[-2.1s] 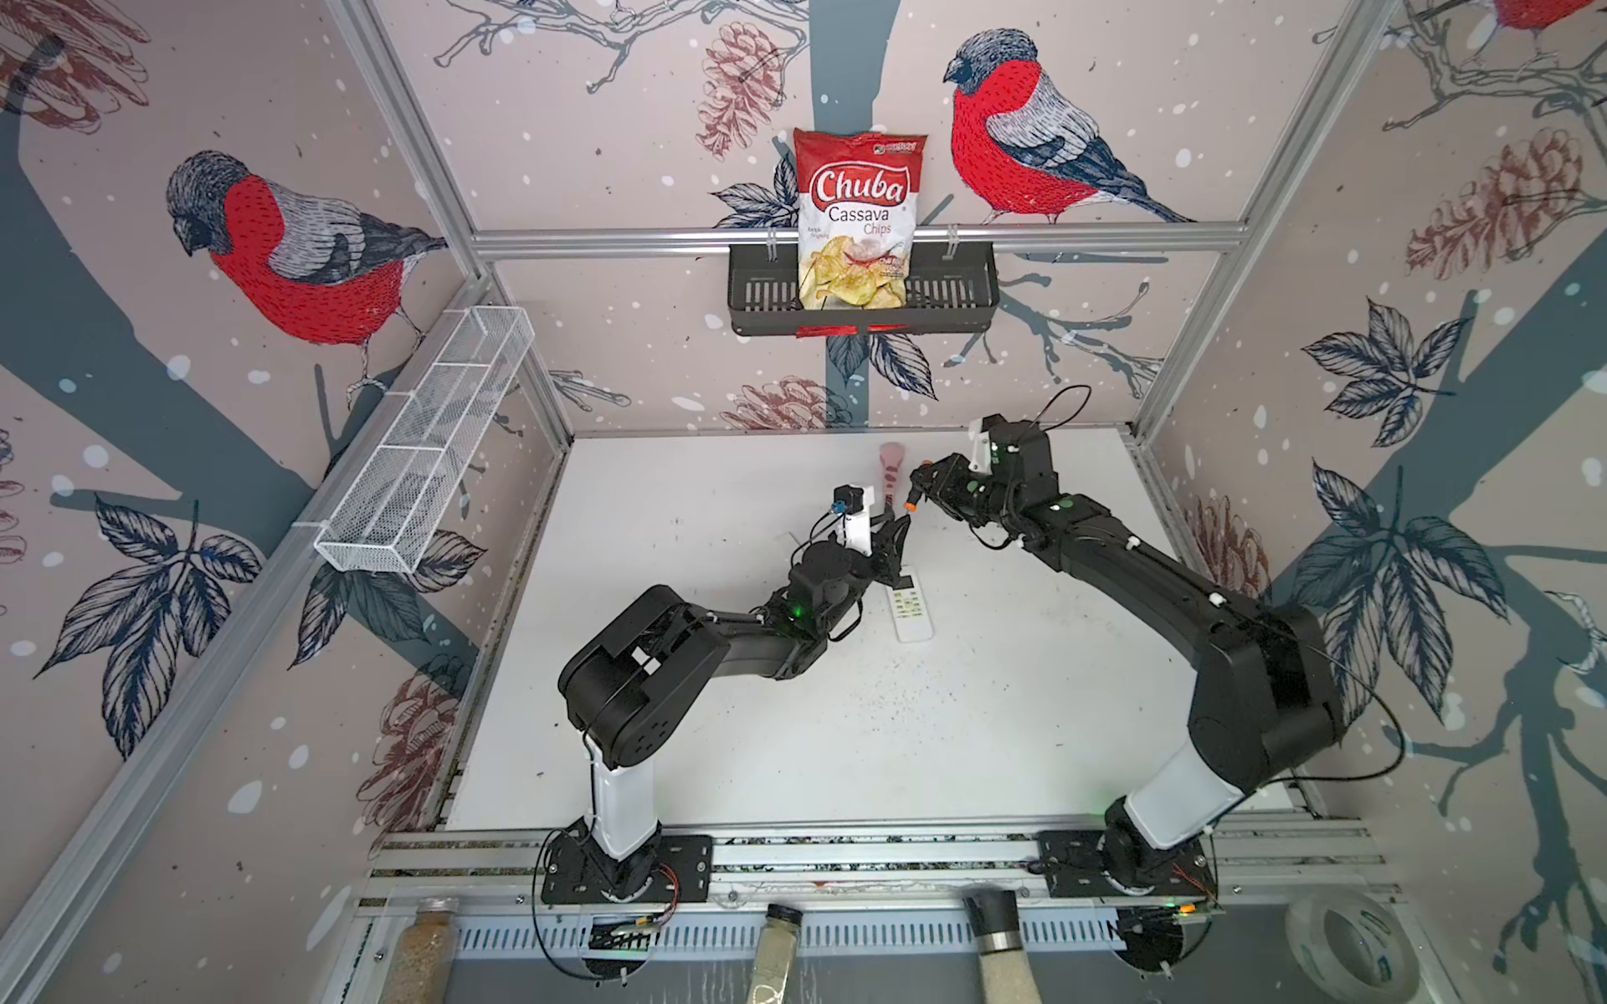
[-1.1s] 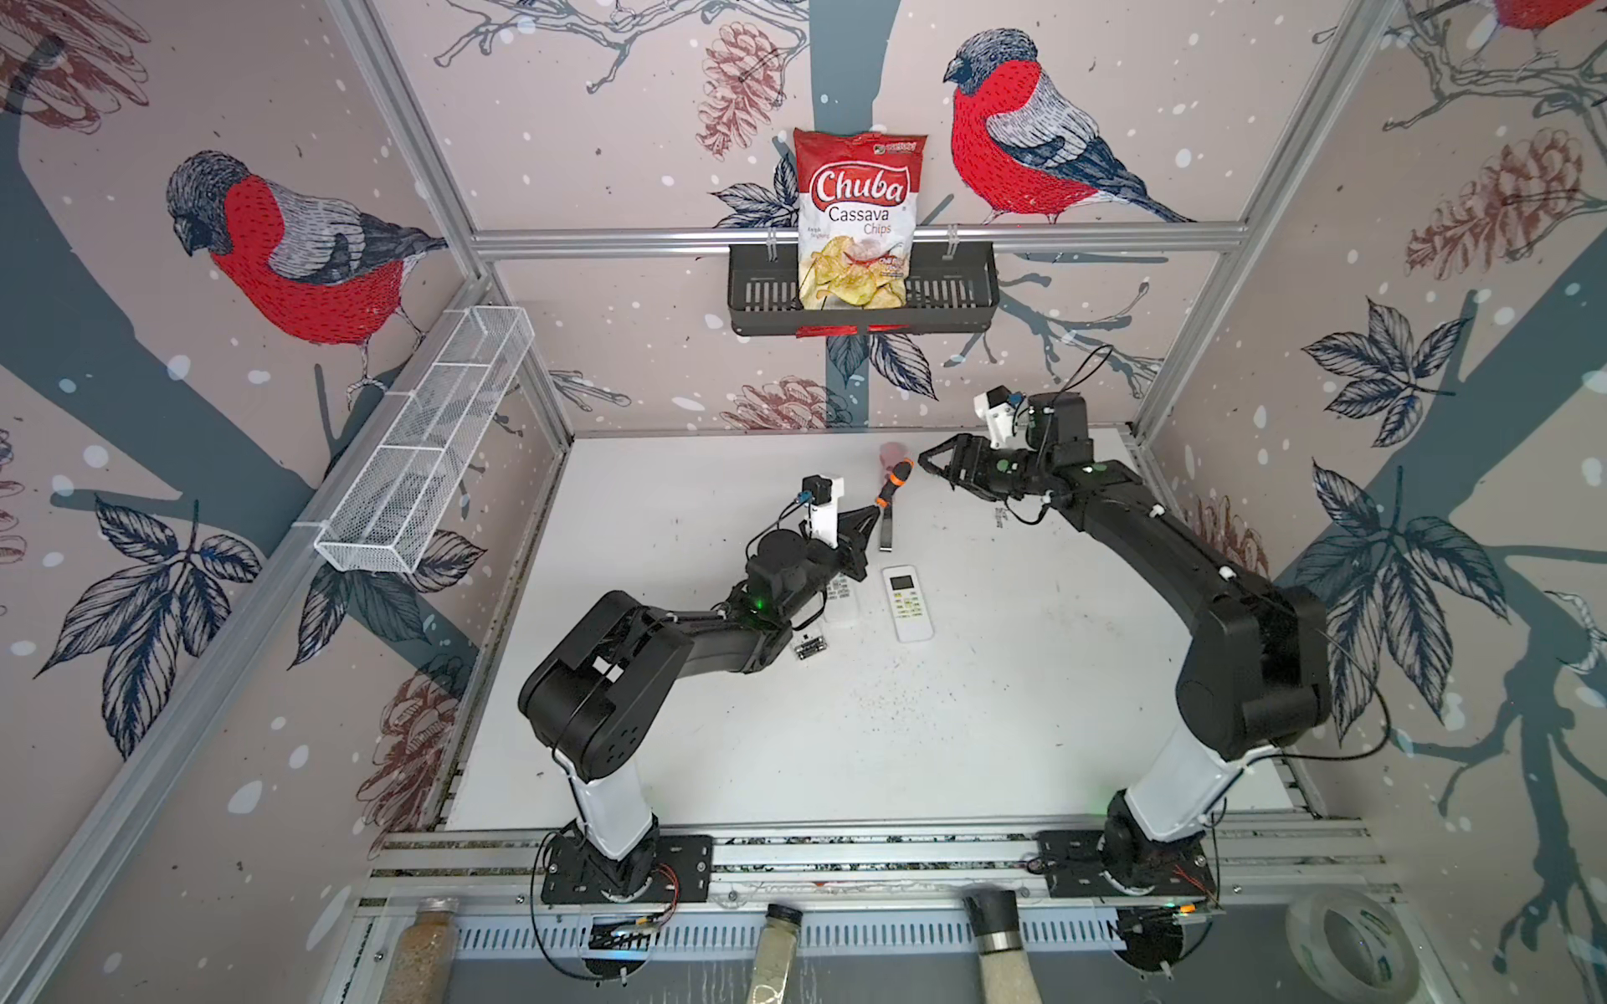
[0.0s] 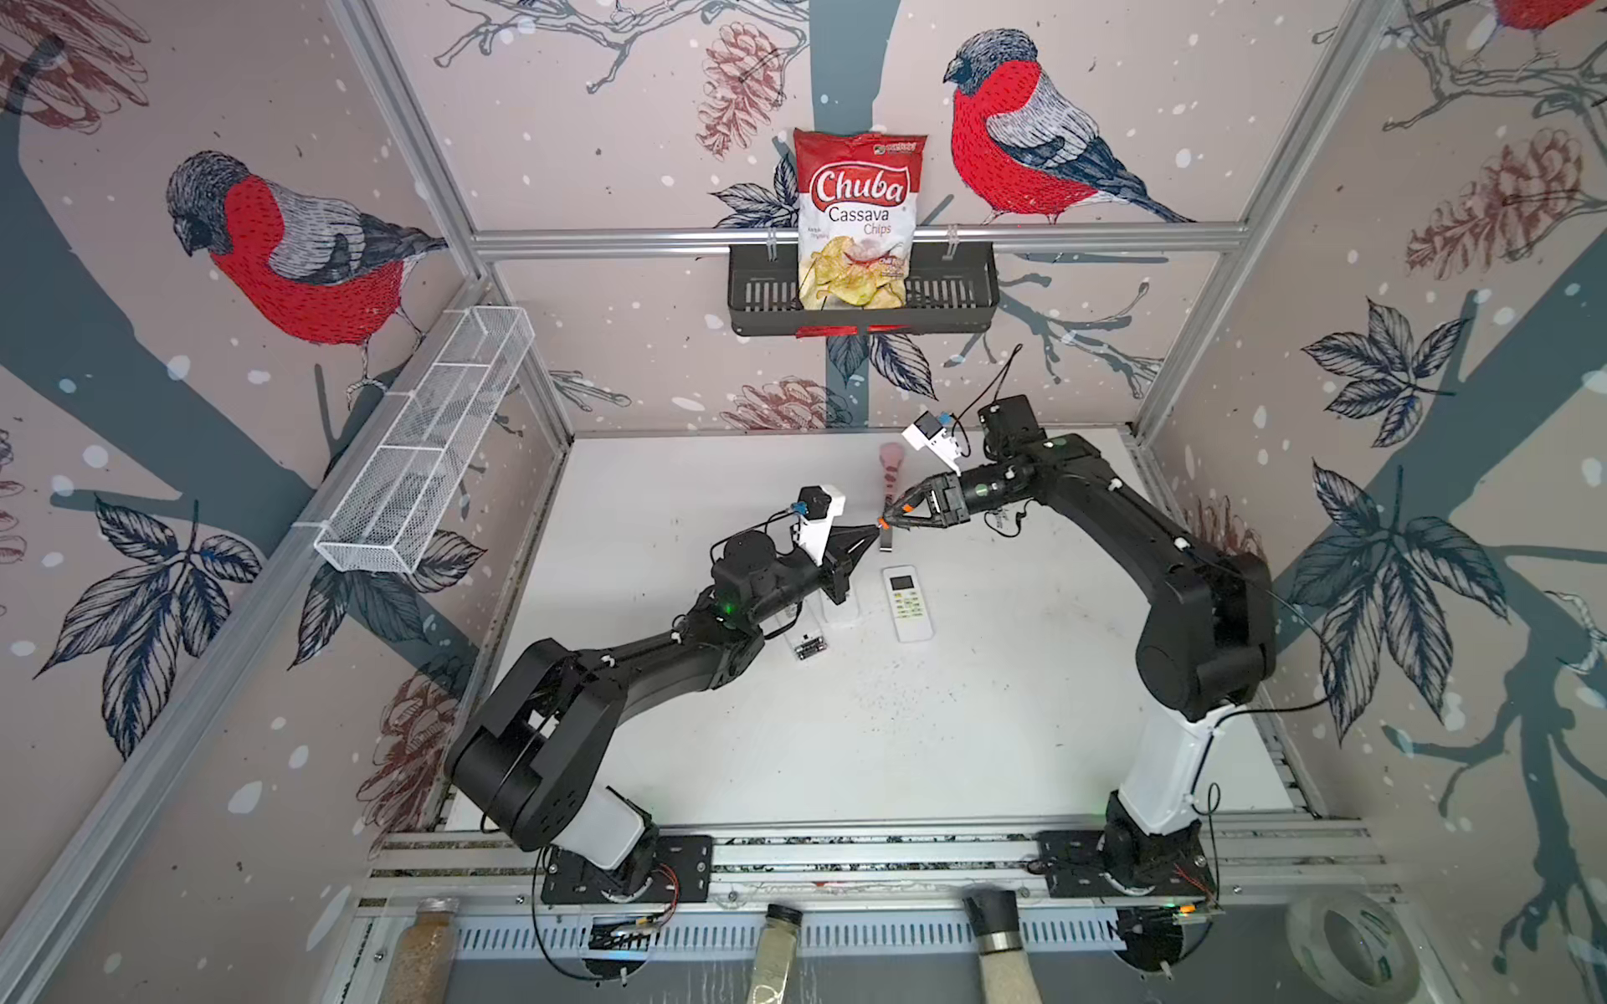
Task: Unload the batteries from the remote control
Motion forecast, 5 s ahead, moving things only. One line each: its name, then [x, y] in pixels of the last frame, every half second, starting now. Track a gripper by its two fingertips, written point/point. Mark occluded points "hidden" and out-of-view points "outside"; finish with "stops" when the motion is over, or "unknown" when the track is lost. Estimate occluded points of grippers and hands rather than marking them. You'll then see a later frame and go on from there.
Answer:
orange and black screwdriver: [896, 510] [896, 511] [896, 509] [895, 517] [887, 569] [876, 612] [854, 623] [843, 626] [842, 633] stops
robot's left gripper: [876, 529]/[877, 530] [877, 530]/[878, 531] [868, 523]/[886, 540] [775, 513]/[829, 519] [753, 580]/[802, 571] [744, 596]/[789, 583] [762, 604]/[784, 598] [769, 602]/[788, 597] stops
robot's right gripper: [886, 516]/[886, 515] [875, 517]/[877, 516] [874, 517]/[875, 517] [888, 514]/[892, 514] [878, 578]/[885, 577] [866, 605]/[873, 604] [846, 613]/[854, 611] [832, 616]/[841, 613] [824, 625]/[834, 619] [820, 633]/[830, 627] [835, 630]/[846, 626]

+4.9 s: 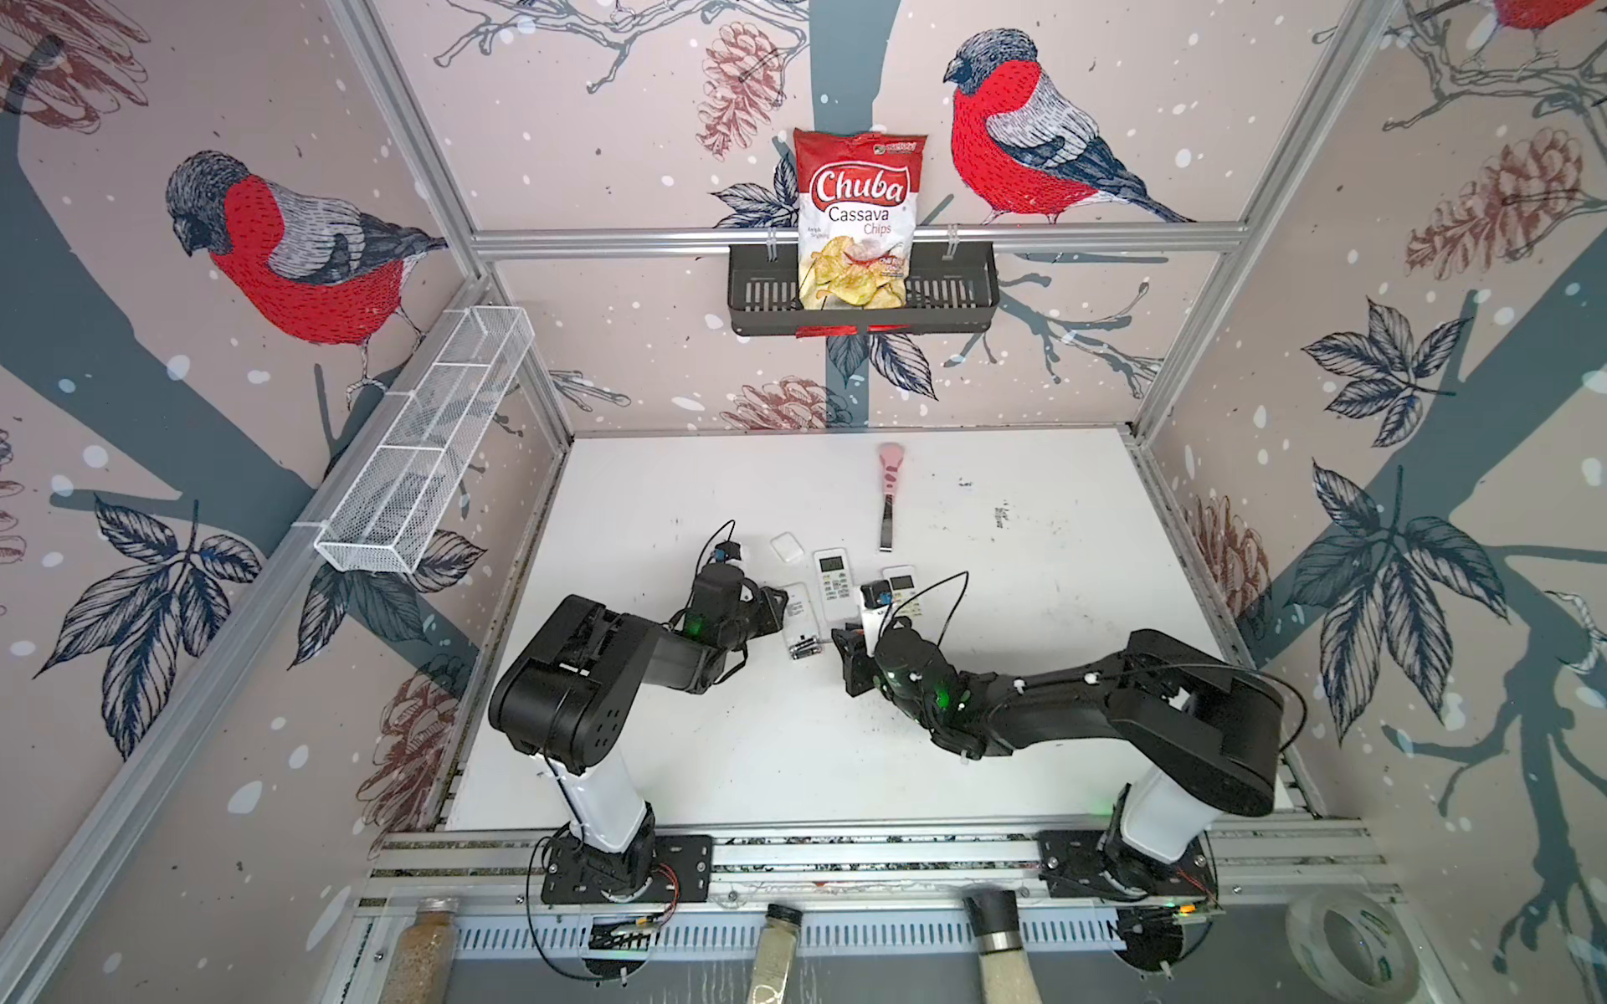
orange and black screwdriver: [839, 645] [834, 638] [831, 627] [834, 618] [827, 622] [821, 621] [838, 604] [856, 605] [863, 630] [869, 642] [882, 597]
robot's right gripper: [834, 632]/[846, 628] [824, 624]/[836, 620] [820, 610]/[831, 607] [828, 616]/[838, 612] [814, 608]/[824, 605] [809, 610]/[819, 607] [819, 595]/[828, 592] [861, 564]/[870, 563] [852, 615]/[862, 611] [853, 636]/[863, 632] [872, 574]/[881, 572]

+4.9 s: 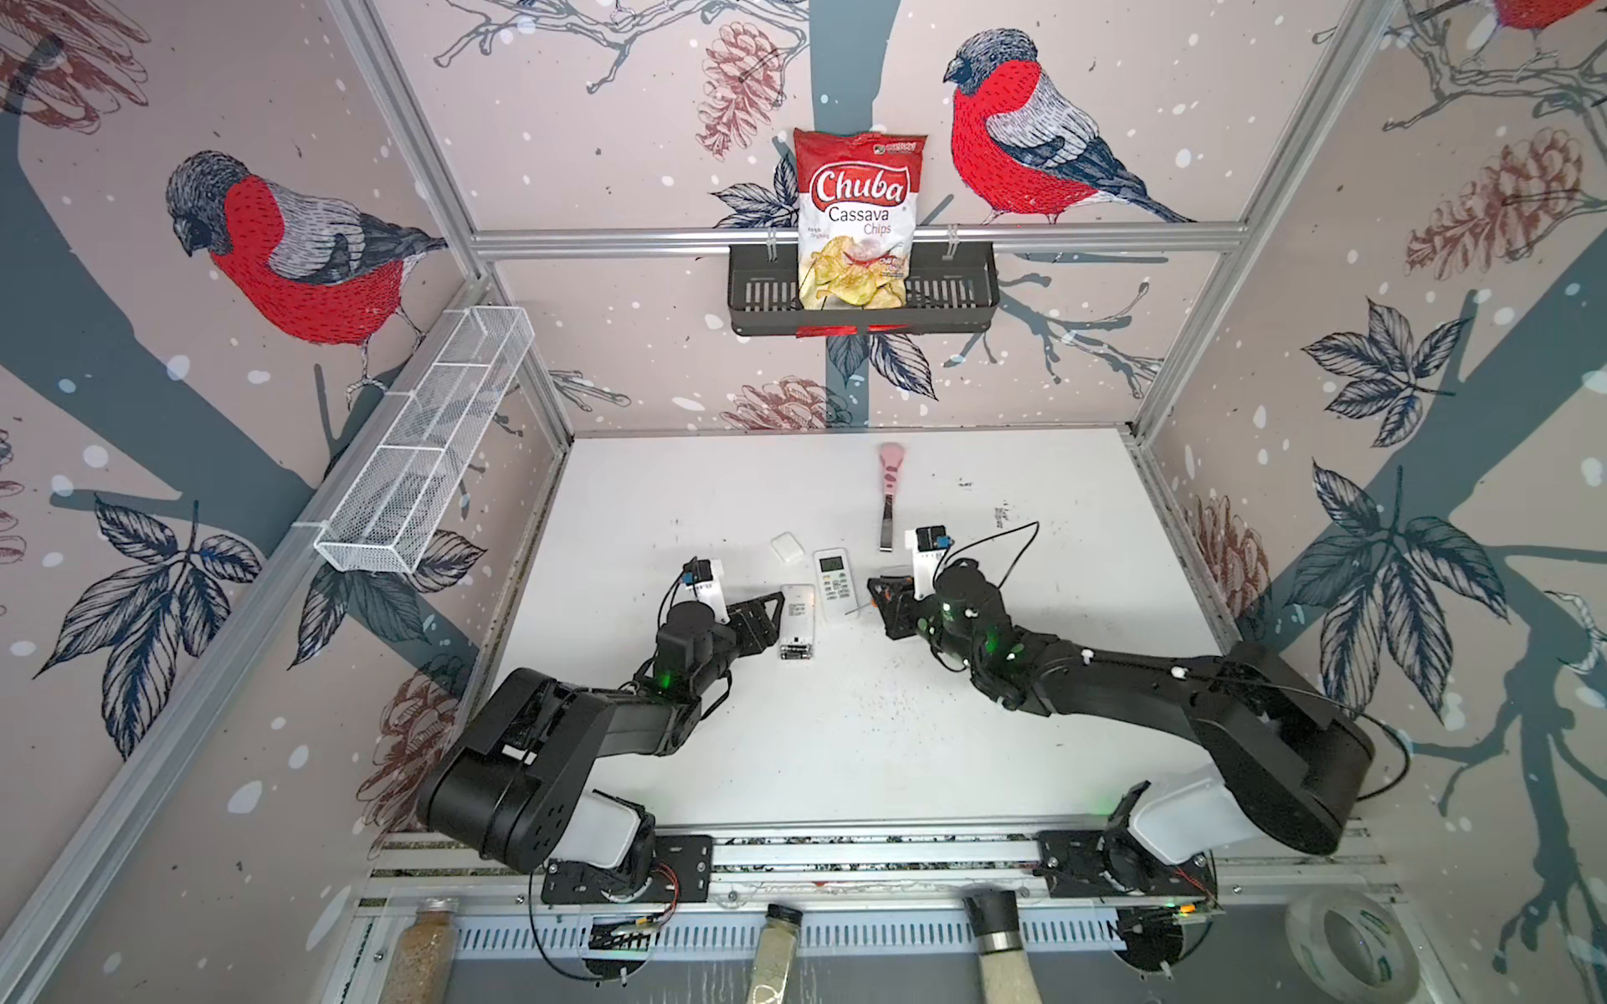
small black battery: [796, 648] hidden [826, 633] stops
small black battery: [796, 653] hidden [831, 638] stops
robot's left gripper: [750, 606]/[782, 598] [781, 641]/[811, 631] [804, 644]/[833, 635] [794, 596]/[814, 594] [792, 611]/[810, 608] stops

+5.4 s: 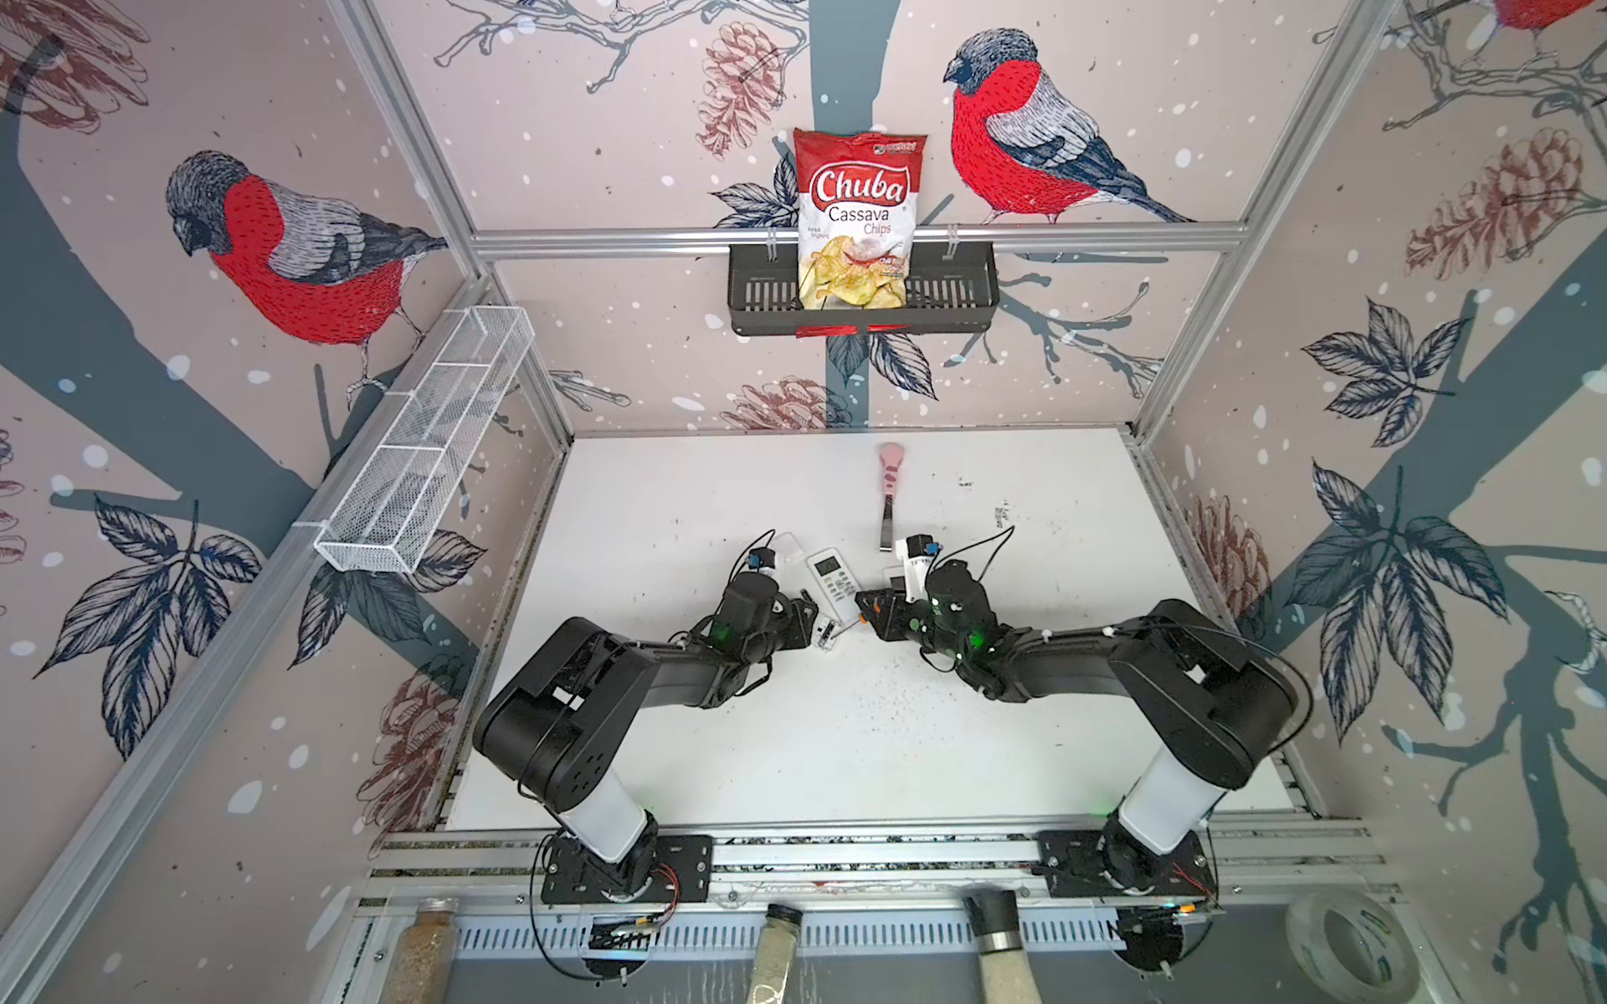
orange and black screwdriver: [864, 615] [865, 601] [866, 588] [884, 579] [930, 576] [947, 567] [921, 549] [901, 535] stops
small black battery: [829, 635] [828, 625] [827, 616] [827, 609] stops
robot's left gripper: [801, 612]/[816, 610] [802, 612]/[817, 610] [801, 612]/[816, 610] [789, 583]/[830, 579] [799, 567]/[842, 565] [803, 564]/[847, 564] [804, 561]/[844, 562] [812, 567]/[853, 568] [815, 570]/[861, 572] [827, 564]/[866, 566] [829, 561]/[863, 564]
robot's right gripper: [856, 597]/[865, 597] [847, 586]/[855, 586] [849, 574]/[857, 574] [884, 536]/[893, 538] [954, 549]/[961, 554] [948, 557]/[964, 572] [961, 552]/[980, 567] [961, 543]/[983, 557] [957, 535]/[981, 548] stops

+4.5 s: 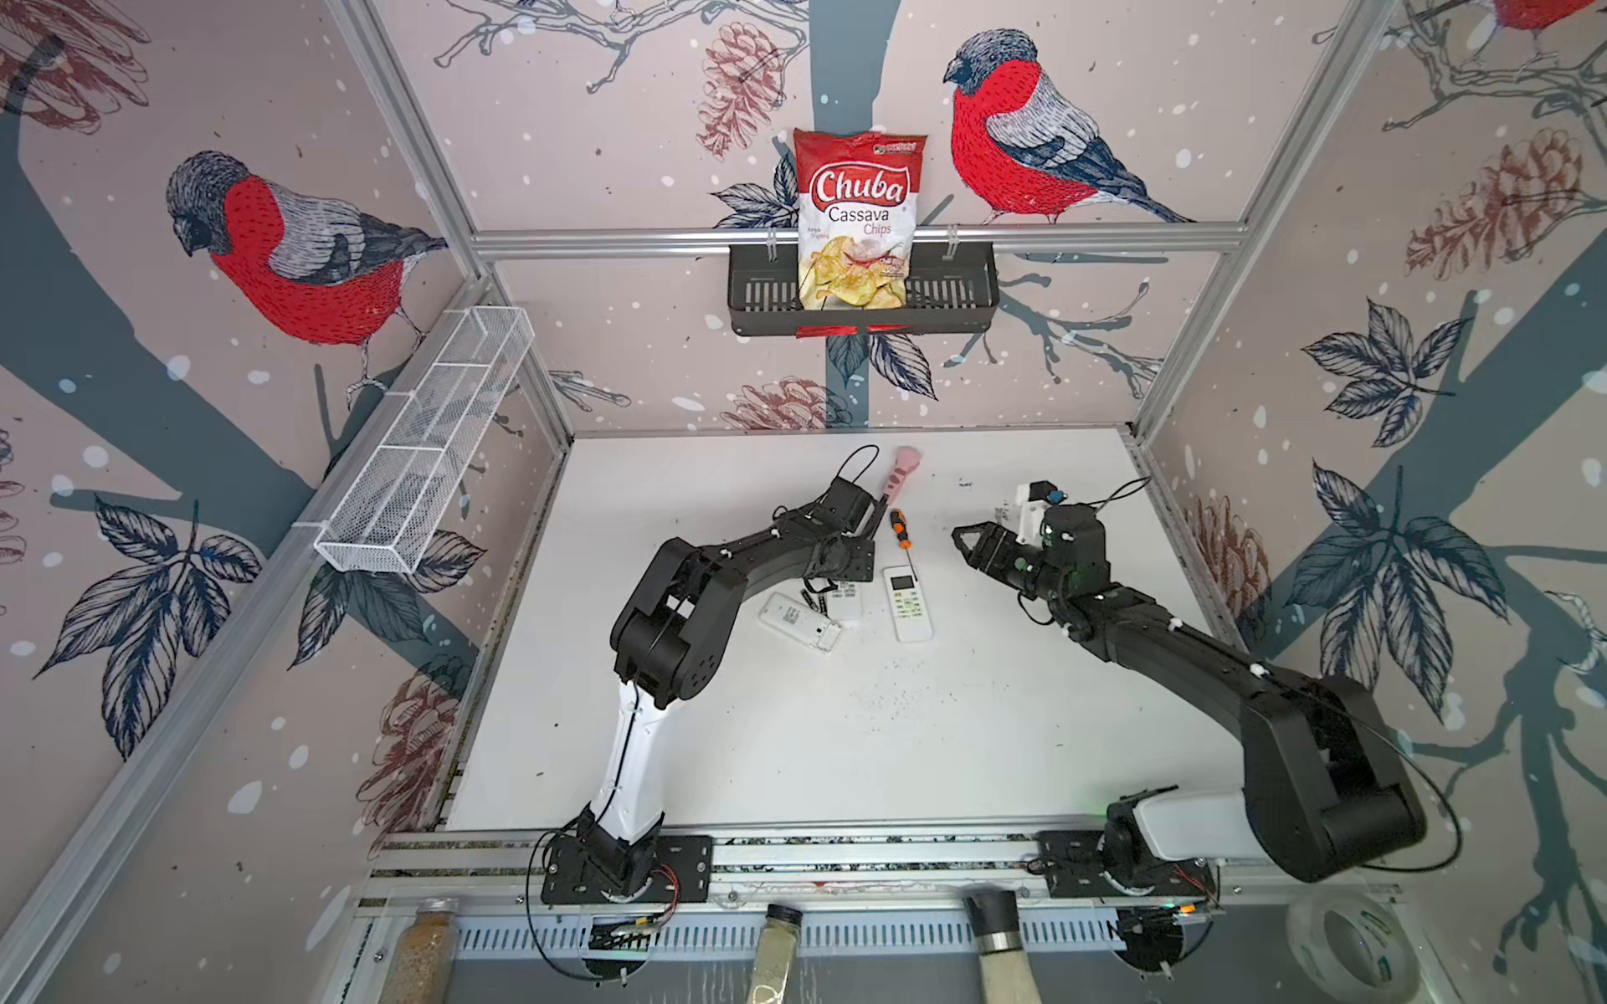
white remote with display: [839, 585] [839, 585] [839, 585] [841, 585] [845, 581] [861, 547] [881, 515] [889, 494] stops
robot's left gripper: [827, 564]/[866, 566] [829, 561]/[863, 564] [823, 573]/[866, 578] [833, 577]/[865, 581] [840, 577]/[872, 580] [851, 536]/[880, 534] [882, 507]/[896, 504] [894, 485]/[900, 480] [893, 473]/[898, 467] stops
robot's right gripper: [954, 532]/[978, 545] [954, 531]/[978, 543] [953, 530]/[978, 542] [953, 528]/[978, 539] [960, 525]/[984, 537] [954, 496]/[976, 507] [931, 468]/[945, 475] [912, 455]/[923, 462] [894, 442]/[898, 450] [886, 440]/[888, 449] [879, 444]/[879, 451]

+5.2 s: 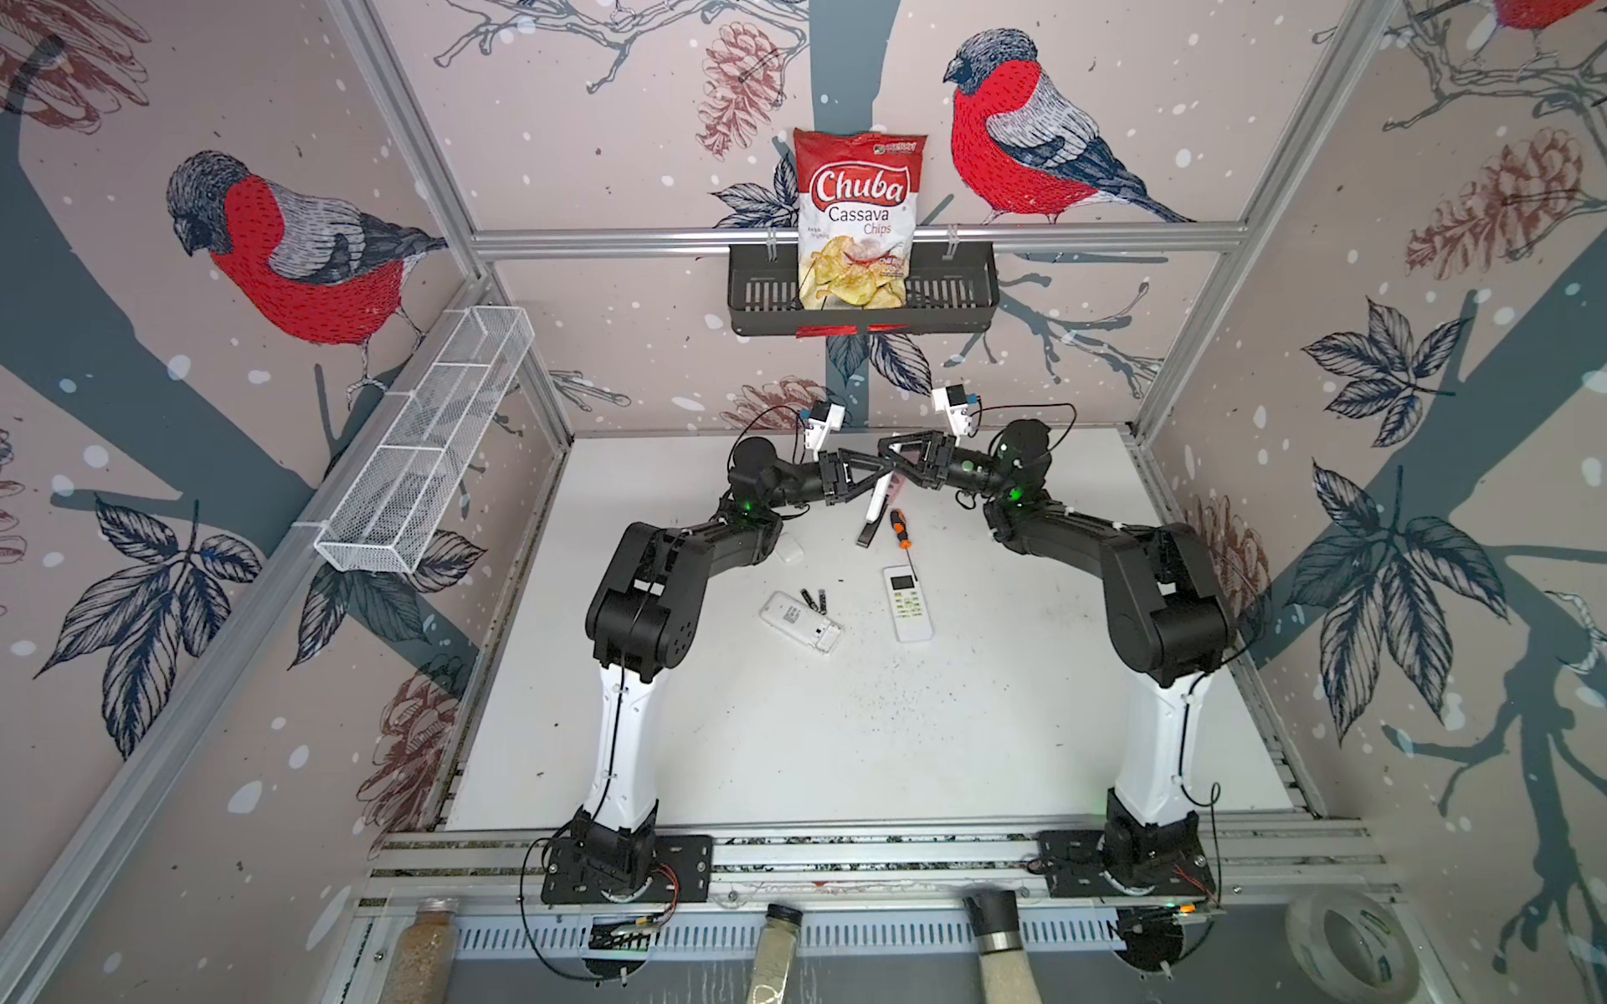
white remote with display: [884, 487] [888, 485] [900, 479] [914, 482] [916, 503] stops
robot's left gripper: [889, 471]/[892, 465] [888, 475]/[893, 464] [855, 468]/[873, 462] [817, 524]/[855, 526] [854, 519]/[894, 528] [881, 511]/[915, 520] [899, 513]/[914, 517] [892, 518]/[913, 523] [901, 518]/[913, 521] [893, 530]/[909, 536] [891, 531]/[914, 540]
robot's right gripper: [879, 444]/[879, 451] [883, 441]/[883, 448] [905, 429]/[906, 440] [925, 448]/[936, 468] [929, 463]/[940, 485] stops

